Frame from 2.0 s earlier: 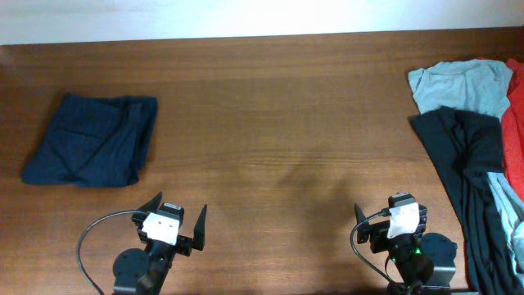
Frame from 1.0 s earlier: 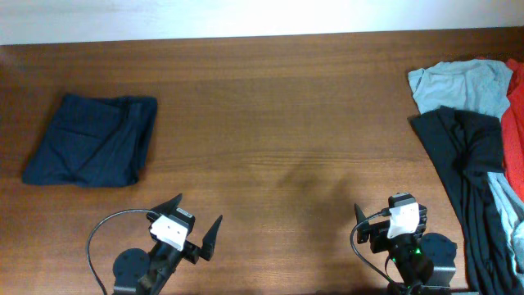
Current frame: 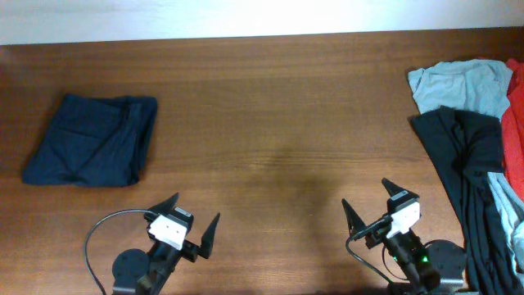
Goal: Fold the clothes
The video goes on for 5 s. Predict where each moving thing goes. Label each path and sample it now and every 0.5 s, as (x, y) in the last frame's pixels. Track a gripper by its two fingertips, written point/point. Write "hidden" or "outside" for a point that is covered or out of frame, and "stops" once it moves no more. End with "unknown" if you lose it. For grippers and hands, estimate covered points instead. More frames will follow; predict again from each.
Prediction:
dark T-shirt with white logo: (473, 184) (473, 184) (473, 184) (473, 184) (473, 184) (473, 184) (473, 184) (473, 184) (473, 184) (463, 176) (405, 171)
robot's left gripper: (178, 195)/(217, 214) (160, 154)/(205, 163) (165, 106)/(211, 115) (164, 109)/(209, 116) (168, 113)/(212, 118) (168, 113)/(212, 118) (167, 109)/(211, 115) (165, 107)/(209, 114) (164, 107)/(209, 114) (156, 99)/(203, 106) (137, 82)/(189, 89)
robot's right gripper: (344, 200)/(382, 179) (356, 173)/(393, 167) (396, 100)/(436, 115) (487, 117)/(509, 148) (477, 127)/(501, 154) (479, 127)/(480, 129) (453, 92)/(464, 110) (504, 133)/(520, 160) (495, 143)/(499, 151) (458, 121)/(458, 121) (299, 114)/(299, 114)

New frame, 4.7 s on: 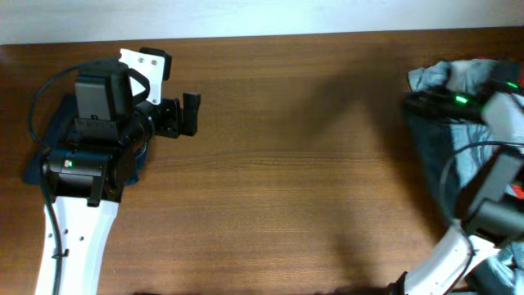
dark T-shirt with white logo: (446, 164) (378, 176) (310, 188) (282, 193) (282, 193) (274, 187) (253, 172) (229, 159) (229, 159) (237, 154) (237, 154)
robot's left gripper: (151, 90)/(200, 98) (133, 80)/(186, 87) (121, 88)/(175, 93) (149, 109)/(192, 114) (207, 136)/(232, 144) (236, 143)/(244, 149) (186, 113)/(186, 113) (166, 117)/(188, 118) (161, 114)/(185, 115) (159, 116)/(184, 117) (161, 119)/(186, 119)
robot's right gripper: (396, 96)/(396, 97) (254, 140)/(254, 140) (196, 220)/(202, 207) (267, 150)/(288, 139) (351, 132)/(376, 139) (351, 133)/(377, 141) (348, 136)/(379, 145) (339, 182)/(359, 187) (326, 183)/(329, 184) (365, 138)/(369, 140) (353, 150)/(376, 157)

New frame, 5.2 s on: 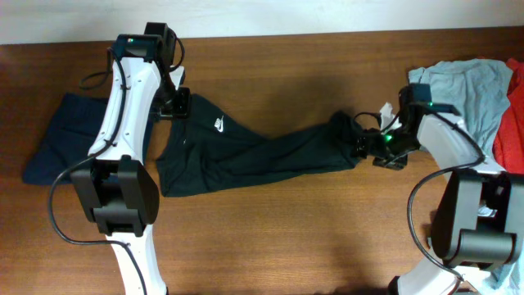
dark T-shirt with white logo: (237, 154) (237, 153) (239, 152) (241, 152) (241, 152) (241, 152) (244, 148) (257, 152) (249, 166) (242, 154) (248, 96)
robot's left gripper: (162, 120)/(185, 121) (155, 97)/(181, 98) (159, 114)/(182, 112) (190, 173)/(212, 173) (191, 163)/(214, 158) (192, 161)/(207, 160) (186, 161)/(186, 161) (161, 158)/(161, 158) (111, 115)/(111, 115) (143, 48)/(143, 48) (170, 18)/(170, 18)
robot's right gripper: (351, 156)/(373, 163) (351, 158)/(353, 159) (359, 129)/(360, 129) (368, 127)/(368, 127) (367, 127)/(367, 127) (366, 128)/(367, 128) (368, 132)/(368, 132) (376, 147)/(377, 147) (431, 116)/(431, 116) (421, 84)/(422, 84) (414, 62)/(414, 62)

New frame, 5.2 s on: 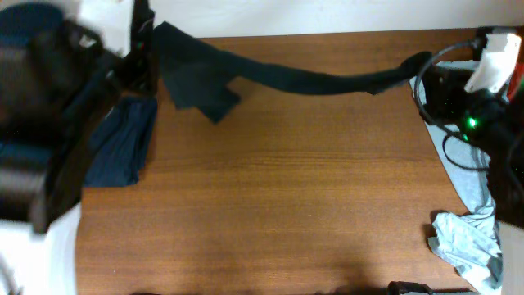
dark T-shirt with white logo: (250, 76) (240, 145) (260, 179) (246, 170) stops
robot's left gripper: (156, 28)/(156, 28) (102, 90)/(102, 90) (165, 24)/(165, 24) (136, 34)/(182, 43) (140, 63)/(185, 72) (146, 65)/(191, 74) (146, 65)/(191, 75) (146, 67)/(190, 76) (115, 127)/(163, 125) (175, 203)/(207, 196) (195, 238)/(217, 234)
robot's right gripper: (421, 70)/(421, 70) (441, 101)/(442, 101) (404, 76)/(405, 76) (385, 81)/(408, 88) (362, 127)/(382, 134) (342, 153)/(361, 157) (350, 152)/(368, 156) (353, 146)/(354, 146) (363, 134)/(387, 137) (363, 147)/(392, 153) (362, 152)/(393, 159)

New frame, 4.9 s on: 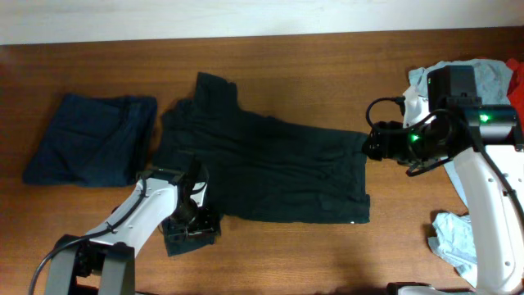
dark T-shirt with white logo: (246, 170) (246, 170) (249, 168) (253, 167) (256, 166) (234, 168) (233, 153) (237, 135) (247, 151) (260, 185) (264, 167)
robot's left gripper: (193, 237)/(218, 233) (205, 236)/(205, 236) (200, 226)/(200, 226) (195, 215)/(195, 215) (192, 211)/(192, 211) (140, 144)/(140, 144) (120, 144)/(120, 144) (170, 90)/(170, 90) (116, 133)/(116, 133) (141, 75)/(141, 75) (201, 59)/(220, 66)
robot's right gripper: (363, 150)/(394, 157) (360, 161)/(391, 168) (354, 211)/(375, 221) (345, 221)/(364, 232) (356, 229)/(357, 229) (413, 146)/(414, 146) (451, 150)/(451, 150) (416, 120)/(416, 120) (448, 141)/(448, 142) (438, 123)/(438, 123) (360, 88)/(366, 90)

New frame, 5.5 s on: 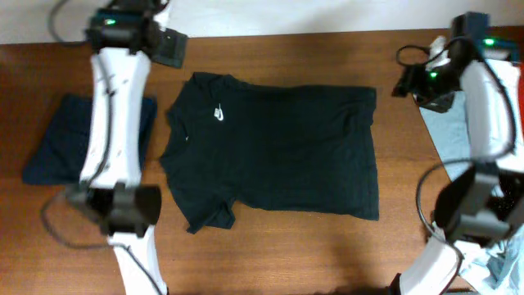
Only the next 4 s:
robot's left gripper: (129, 39)/(175, 51) (83, 83)/(143, 82) (150, 173)/(179, 169) (178, 225)/(204, 214) (192, 219)/(192, 219) (167, 215)/(167, 215) (162, 220)/(172, 212) stops
robot's right gripper: (392, 93)/(416, 104) (404, 104)/(444, 118) (382, 147)/(418, 163) (361, 193)/(386, 207) (359, 193)/(383, 208) (359, 199)/(376, 210) (356, 216)/(369, 227) (365, 225)/(365, 226) (359, 218)/(376, 233)

